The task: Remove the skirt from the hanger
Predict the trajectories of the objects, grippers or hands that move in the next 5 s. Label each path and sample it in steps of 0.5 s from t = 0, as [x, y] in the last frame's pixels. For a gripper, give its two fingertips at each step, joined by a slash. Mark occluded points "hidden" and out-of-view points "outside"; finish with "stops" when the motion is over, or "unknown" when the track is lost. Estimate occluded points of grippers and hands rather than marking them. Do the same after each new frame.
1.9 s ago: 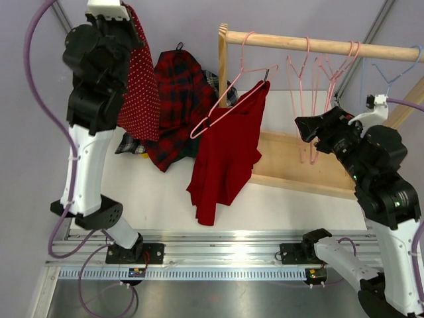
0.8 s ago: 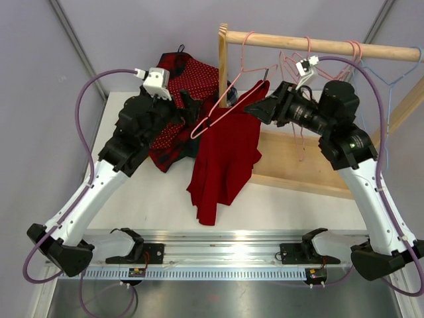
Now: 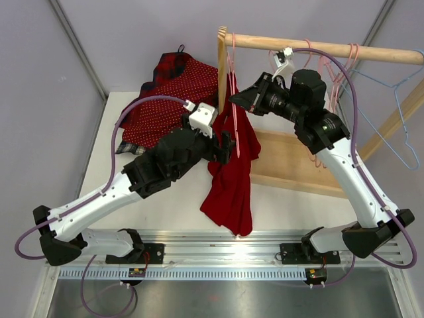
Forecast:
plain red skirt: [232, 162] [239, 155] [251, 151] [254, 150] [256, 162] [264, 216] [266, 263] [232, 238] [215, 229] [209, 229] [208, 229]
pink wire hanger: [233, 95] [247, 96] [254, 97] [258, 101] [261, 103] [283, 172] [307, 246] [266, 223] [245, 217] [240, 217] [239, 218]
robot's left gripper: [209, 130]/[234, 141] [203, 141]/[225, 158] [246, 166]/[263, 187] [270, 157]/[271, 157] [266, 173]/[266, 173] [284, 206]/[285, 206] [265, 223]/[266, 223] [199, 182]/[199, 182] [181, 181]/[182, 181] [177, 181]/[177, 181] [177, 181]/[178, 181]
robot's right gripper: [232, 99]/[232, 99] [243, 99]/[243, 99] [253, 99]/[253, 99] [261, 102]/[261, 102] [259, 106]/[259, 106] [273, 90]/[273, 90] [284, 88]/[284, 88] [259, 159]/[277, 158] [253, 198]/[270, 199] [245, 209]/[260, 211] [239, 221]/[252, 222]

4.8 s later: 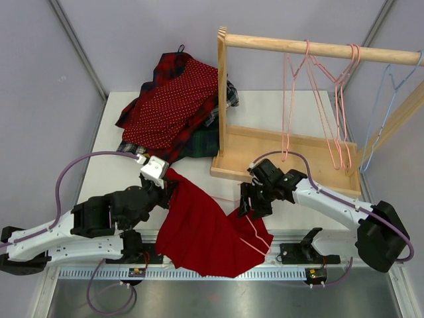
plain red skirt: [208, 229] [208, 229] [208, 229] [207, 223] [196, 188] [172, 128] [178, 95] [181, 107] stops
pink wire hanger: [240, 218] [238, 217] [237, 213] [240, 196] [256, 180] [257, 188] [242, 193] [210, 158] [243, 115] [283, 95] [311, 106]
robot's left gripper: [177, 181]/[177, 181] [177, 181]/[178, 181] [179, 181]/[179, 181] [179, 180]/[179, 180] [172, 133]/[172, 133] [153, 56]/[153, 56] [133, 33]/[159, 28] [152, 101]/[174, 97] [148, 100]/[171, 96] [152, 106]/[175, 103] [161, 111]/[184, 110]
robot's right gripper: [239, 217]/[252, 218] [242, 225]/[255, 226] [245, 224]/[245, 224] [245, 186]/[245, 186] [268, 183]/[268, 183] [270, 197]/[270, 197] [253, 198]/[253, 198] [227, 164]/[227, 164] [246, 105]/[246, 105] [312, 106]/[312, 106] [347, 121]/[347, 121]

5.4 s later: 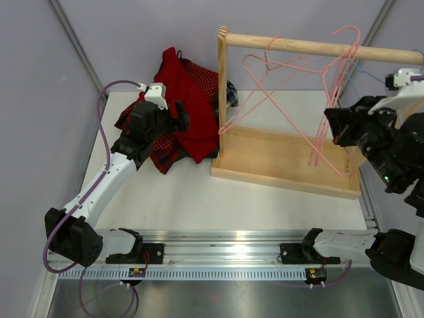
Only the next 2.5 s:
pink wire hanger: [306, 99] [272, 93] [273, 99] [262, 96] [257, 95] [265, 98]
robot's left gripper: [165, 117]/[188, 116] [163, 124]/[186, 124] [161, 123]/[184, 123] [148, 117]/[173, 119] [117, 145]/[142, 155] [122, 153]/[147, 161]
robot's right gripper: [327, 109]/[327, 109] [279, 99]/[279, 99] [276, 117]/[291, 115] [287, 122]/[312, 114] [345, 164]/[362, 152] [333, 166]/[351, 157]

